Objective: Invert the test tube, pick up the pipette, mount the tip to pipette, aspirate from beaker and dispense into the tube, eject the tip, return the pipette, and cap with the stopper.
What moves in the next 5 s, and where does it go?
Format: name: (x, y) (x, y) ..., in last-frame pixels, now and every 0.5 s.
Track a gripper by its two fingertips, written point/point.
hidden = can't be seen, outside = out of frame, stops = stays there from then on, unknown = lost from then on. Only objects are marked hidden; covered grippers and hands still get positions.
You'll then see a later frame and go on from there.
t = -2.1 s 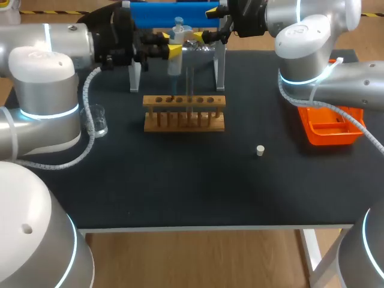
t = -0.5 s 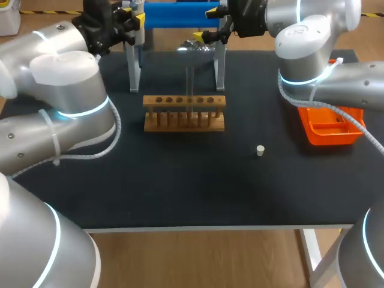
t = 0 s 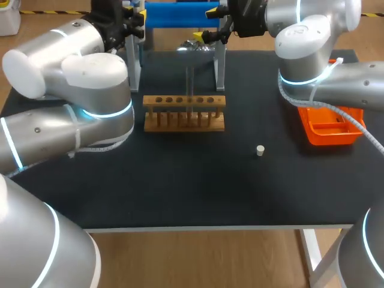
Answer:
white and blue pipette: (140, 26) (143, 25) (144, 25) (144, 26) (145, 27) (145, 28) (145, 29) (145, 30) stops
robot's left gripper: (137, 9)/(144, 11) (140, 5)/(147, 7) (140, 4)/(148, 6) (141, 10)/(148, 11) (139, 11)/(147, 12) (140, 10)/(147, 11) (139, 11)/(147, 12) (140, 13)/(148, 13) (141, 15)/(148, 16) (136, 14)/(158, 16) (132, 3)/(160, 6)

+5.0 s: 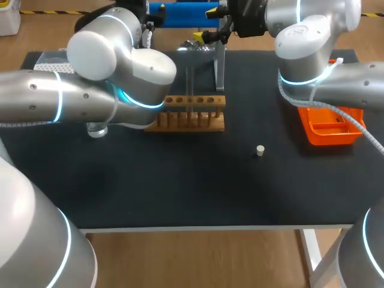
robot's left gripper: (132, 3)/(160, 6) (143, 4)/(170, 12) (148, 17)/(171, 32) (159, 33)/(171, 55) (172, 42)/(174, 64) (177, 48)/(178, 69) (186, 57)/(189, 76) (194, 63)/(199, 83) (195, 68)/(200, 88) (196, 72)/(201, 92) (199, 76)/(204, 95)

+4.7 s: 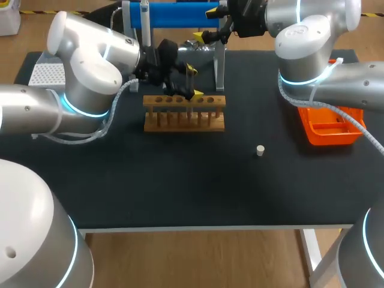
robot's right gripper: (193, 35)/(204, 17) (193, 35)/(204, 17) (193, 35)/(204, 17) (193, 35)/(204, 17) (193, 35)/(204, 16) (215, 45)/(226, 25) (251, 83)/(262, 63) (273, 123)/(286, 103) (268, 150)/(281, 129) (260, 159)/(274, 139) (256, 157)/(268, 141)

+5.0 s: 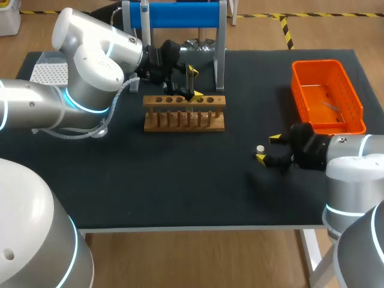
small white stopper: (260, 151) (260, 151) (260, 151) (260, 151) (260, 151) (260, 151) (260, 151) (260, 151) (260, 151) (259, 134) (257, 117)
robot's right gripper: (256, 157)/(268, 141) (257, 153)/(264, 144) (255, 153)/(262, 144) (254, 153)/(261, 145) (254, 153)/(261, 145) (253, 153)/(260, 145) (253, 152)/(260, 145) (254, 152)/(259, 146) (255, 151)/(259, 146) (255, 150)/(258, 147) (253, 127)/(256, 123)

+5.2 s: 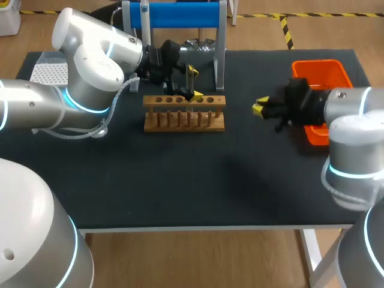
small white stopper: (257, 110) (248, 79) (243, 69) (236, 68) (222, 65) (209, 63) (200, 61) (196, 61) (193, 63) stops
robot's right gripper: (253, 110)/(255, 106) (244, 75)/(246, 70) (237, 68)/(238, 63) (236, 70)/(237, 66) (220, 65)/(221, 60) (204, 62)/(205, 58) (195, 60)/(196, 56) (190, 59)/(191, 55) (187, 62)/(188, 58) stops

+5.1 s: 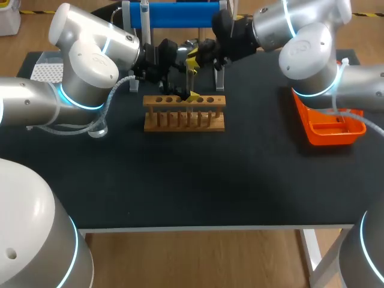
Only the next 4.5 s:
robot's right gripper: (186, 63)/(187, 59) (185, 62)/(186, 58) (185, 65)/(186, 61) (186, 68)/(187, 64) (187, 67)/(192, 54) (197, 64)/(201, 50) (195, 57)/(195, 57) (189, 59)/(189, 59) (185, 61)/(185, 61) (183, 63)/(183, 63)

